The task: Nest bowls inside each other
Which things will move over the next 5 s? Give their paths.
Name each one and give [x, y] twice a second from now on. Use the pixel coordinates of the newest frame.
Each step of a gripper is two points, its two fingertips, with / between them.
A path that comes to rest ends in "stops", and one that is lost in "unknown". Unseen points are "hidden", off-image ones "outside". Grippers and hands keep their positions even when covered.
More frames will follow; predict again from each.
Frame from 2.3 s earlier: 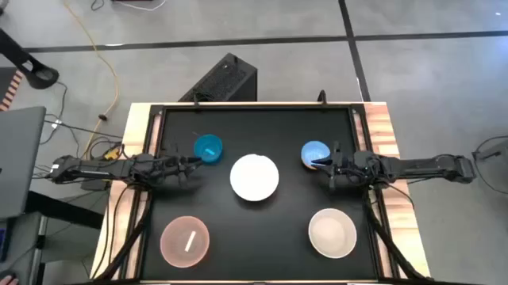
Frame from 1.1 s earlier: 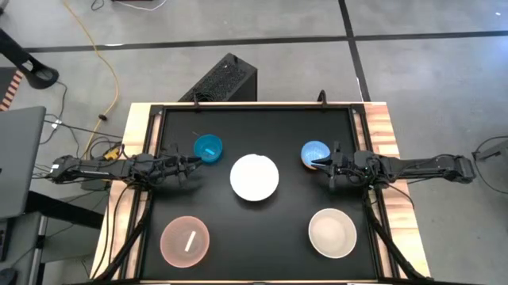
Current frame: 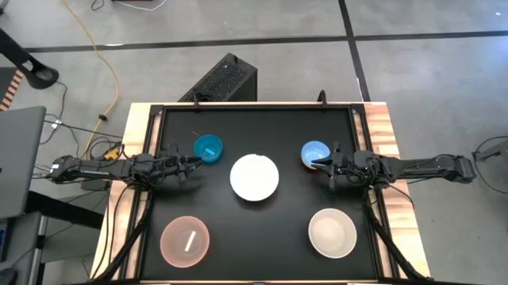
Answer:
translucent pink bowl: [185, 241] [185, 241] [185, 241] [185, 241] [185, 241] [186, 241] [187, 241] [196, 232] [218, 209] [241, 186] [253, 173]
right gripper: [311, 162]/[311, 165] [311, 152]/[311, 156] [296, 151]/[296, 156] [235, 184]/[238, 191] [203, 215]/[209, 225] [204, 223]/[209, 232] [205, 231]/[209, 239] [213, 231]/[216, 237] [230, 218]/[233, 223] [247, 205]/[251, 209] [260, 196]/[263, 200]

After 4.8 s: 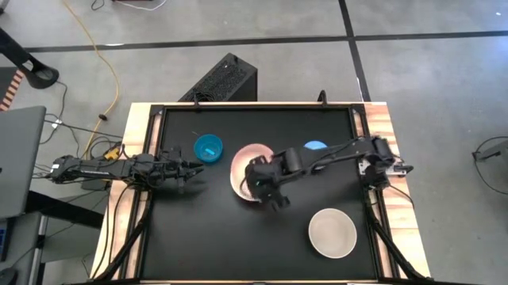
right gripper: [258, 197]/[261, 201] [263, 194]/[266, 198] [263, 193]/[266, 197] [262, 193]/[265, 197] [261, 192]/[265, 198] [261, 190]/[265, 199] [262, 191]/[268, 201] [267, 194]/[273, 203] [294, 211]/[302, 218] [314, 220]/[322, 224] [321, 218]/[326, 218]

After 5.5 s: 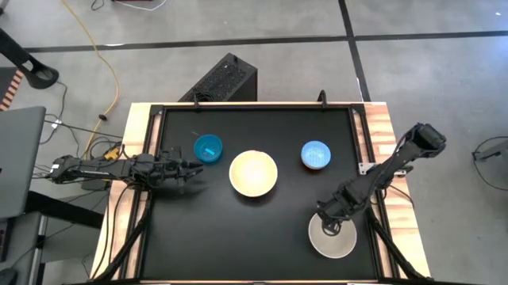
beige bowl: [333, 233] [300, 211] [268, 189] [249, 171] [253, 170] stops
right gripper: [328, 217]/[330, 213] [304, 194]/[307, 190] [280, 171]/[283, 168] [259, 154]/[262, 150] [262, 154]/[265, 150] [263, 155]/[266, 151] [262, 156]/[264, 152] [262, 157]/[264, 153] [261, 158]/[265, 151] [264, 158]/[269, 150] [270, 157]/[275, 149]

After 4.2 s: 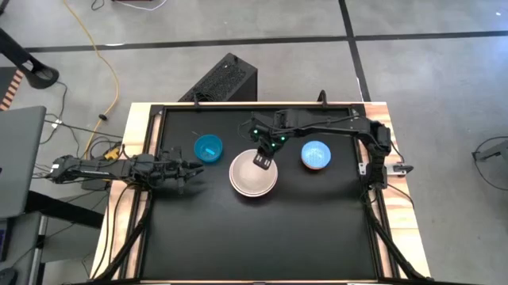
small light blue bowl: [316, 155] [316, 155] [316, 155] [316, 155] [316, 155] [316, 156] [317, 158] [315, 157] [312, 154] [294, 156] [261, 165]
right gripper: [261, 158]/[266, 150] [267, 158]/[272, 150] [272, 157]/[278, 149] [307, 154]/[312, 146] [321, 152]/[326, 145] [322, 151]/[326, 146] [322, 151]/[326, 147] [322, 149]/[324, 146] [319, 146]/[321, 143] [302, 149]/[304, 146] [270, 158]/[272, 155]

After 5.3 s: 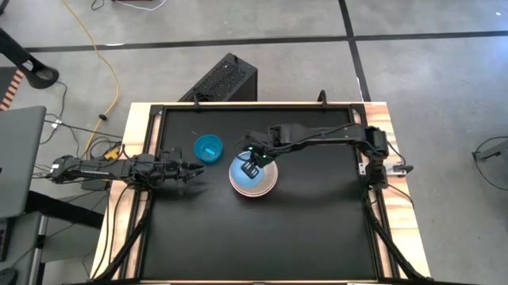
small translucent teal bowl: [208, 148] [208, 148] [208, 148] [208, 148] [208, 148] [208, 148] [208, 148] [208, 148] [208, 147] [214, 150] [216, 120]
right gripper: [254, 162]/[256, 158] [257, 160]/[260, 157] [257, 162]/[260, 159] [256, 164]/[258, 161] [251, 164]/[256, 156] [238, 156]/[243, 150] [217, 146]/[224, 140] [214, 148]/[221, 142] [217, 147]/[220, 144] [221, 146]/[224, 143] [225, 119]/[229, 116]

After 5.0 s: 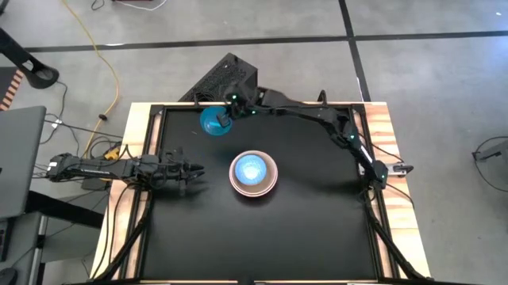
small translucent teal bowl: [216, 120] [231, 133] [252, 168] stops
right gripper: [225, 119]/[229, 116] [244, 128]/[247, 125] [262, 161]/[264, 158] [260, 160]/[263, 157] [261, 158]/[265, 154] [264, 157]/[269, 154] [282, 158]/[282, 165] [303, 164]/[303, 168] [311, 163]/[311, 167] stops

